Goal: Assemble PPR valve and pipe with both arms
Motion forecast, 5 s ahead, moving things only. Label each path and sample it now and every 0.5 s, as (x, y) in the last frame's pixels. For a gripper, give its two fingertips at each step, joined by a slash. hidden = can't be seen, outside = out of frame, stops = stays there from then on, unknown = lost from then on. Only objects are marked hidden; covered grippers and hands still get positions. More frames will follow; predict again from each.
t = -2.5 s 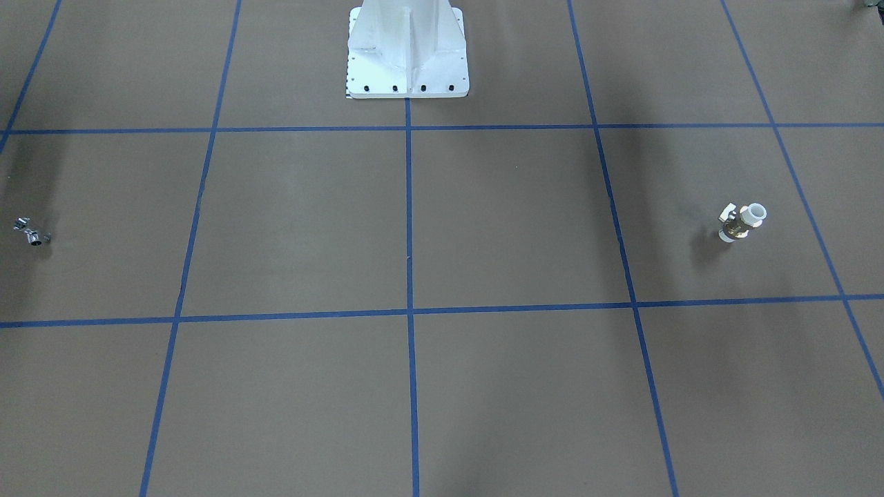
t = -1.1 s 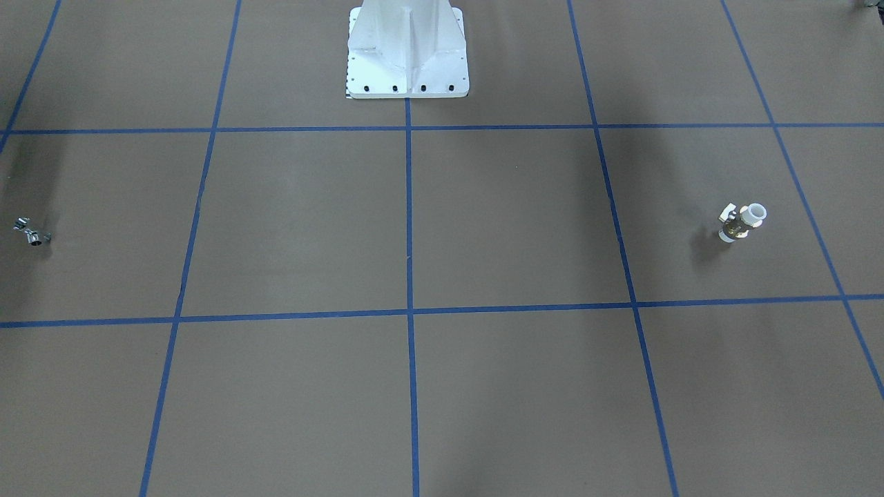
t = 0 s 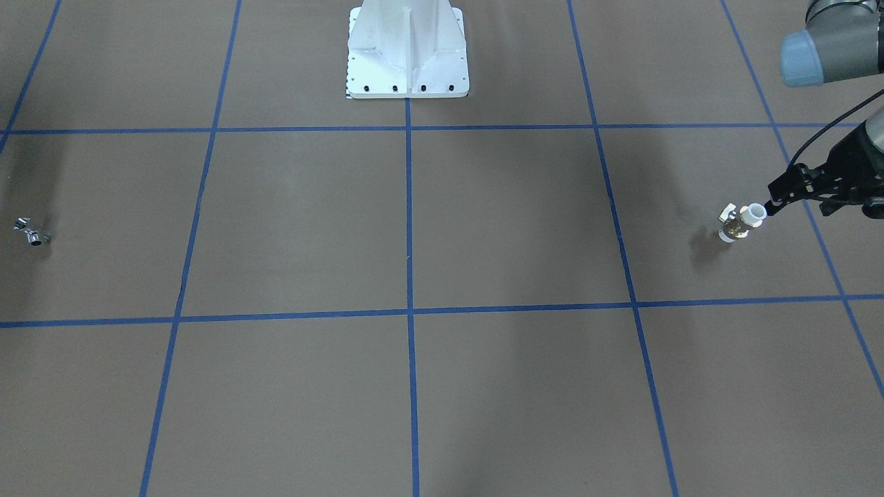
white and brass PPR valve: (740, 222) (740, 222) (740, 222) (740, 222) (740, 222) (736, 221) (729, 218) (668, 220) (538, 226) (448, 239) (410, 247)
robot's left gripper: (821, 212)/(769, 211) (805, 208)/(756, 207) (786, 216)/(739, 217) (780, 222)/(734, 222) (770, 219)/(728, 218) (760, 219)/(733, 219) (754, 217)/(733, 217) (719, 212)/(695, 212) (558, 214)/(533, 217) (457, 242)/(431, 245) (424, 245)/(399, 247)

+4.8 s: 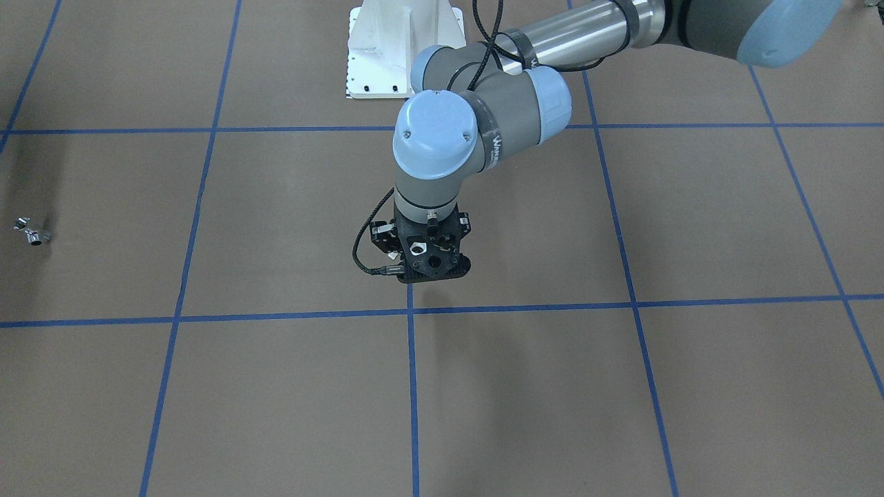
robot's left gripper: (431, 249)/(406, 252) (420, 241)/(396, 242) (424, 243)/(399, 245) (427, 246)/(403, 248) (425, 245)/(401, 247) (425, 244)/(401, 246) (436, 240)/(386, 243) (435, 237)/(384, 241) (489, 231)/(435, 234) (557, 213)/(500, 212) (566, 208)/(510, 207)
robot's right gripper: outside outside outside outside outside outside outside outside outside outside (20, 215)/outside

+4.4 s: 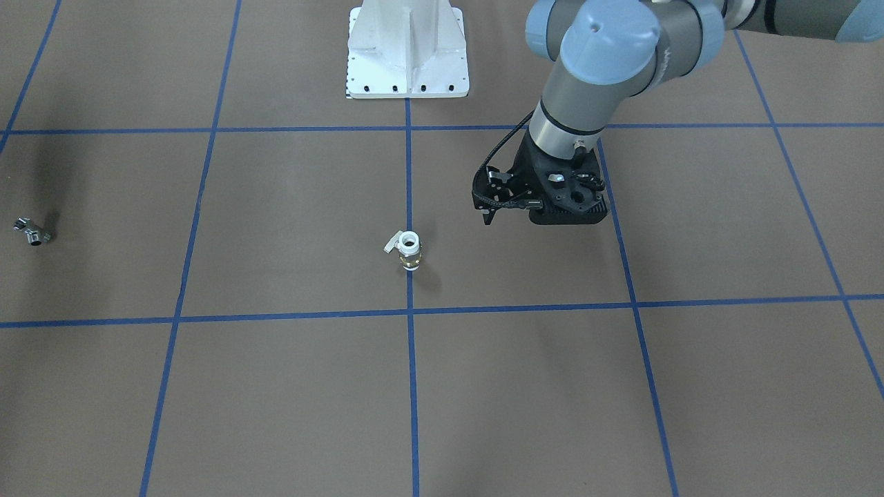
small chrome pipe fitting: (32, 232) (32, 232) (32, 232) (32, 232) (32, 232) (32, 232) (32, 232) (31, 231) (31, 231) (28, 235) (121, 228)
robot's left gripper: (546, 217)/(490, 217) (566, 208)/(509, 207) (568, 206)/(511, 204) (568, 204)/(512, 202) (568, 204)/(511, 202) (565, 203)/(509, 201) (565, 203)/(509, 201) (564, 203)/(508, 200) (565, 203)/(509, 201) (569, 203)/(513, 200) (625, 212)/(568, 207)
robot's right gripper: outside (10, 219)/outside (41, 210)/outside (59, 211)/(11, 232) (61, 222)/(27, 239) (59, 224)/(27, 238) (56, 224)/(29, 236) (55, 223)/(30, 234) (49, 224)/(35, 231) (37, 222)/(19, 228) (127, 224)/(106, 228)

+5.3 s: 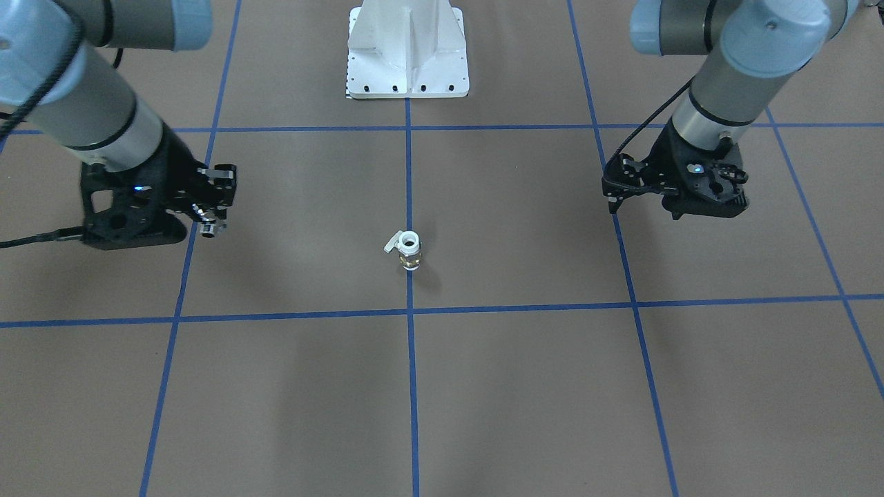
small chrome pipe fitting: (207, 221) (310, 227) (403, 233) stops
robot's left gripper: (672, 215)/(614, 209) (740, 217)/(680, 208) (768, 216)/(707, 204) stops
robot's right gripper: (228, 215)/(207, 217) (350, 216)/(331, 216) (420, 235)/(403, 234) stops

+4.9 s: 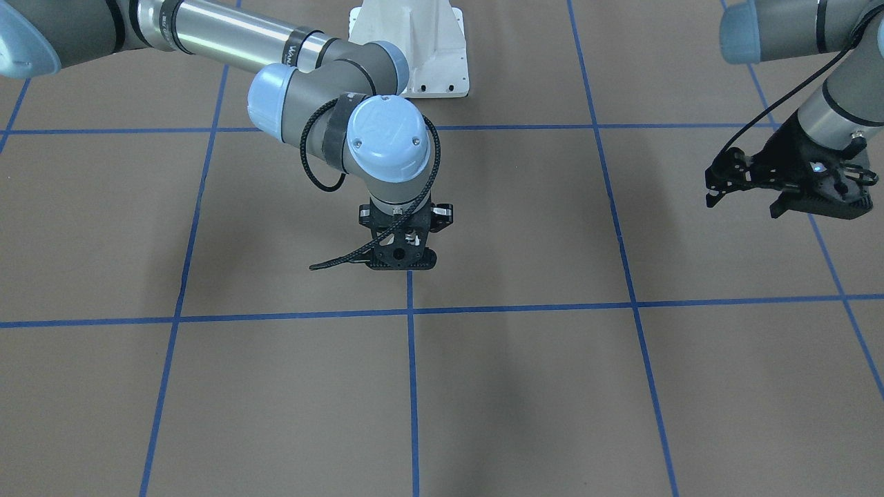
robot's left gripper: (770, 213)/(711, 202) (770, 213)/(711, 203) (770, 214)/(711, 204) (770, 216)/(711, 205) (774, 217)/(715, 203) (845, 225)/(782, 209) outside/(859, 201) outside outside outside outside
robot's right gripper: (423, 236)/(407, 236) (423, 236)/(407, 236) (432, 235)/(396, 236) (444, 234)/(389, 236) (397, 218)/(338, 220) (238, 223)/(175, 228) (10, 235)/outside outside outside outside outside

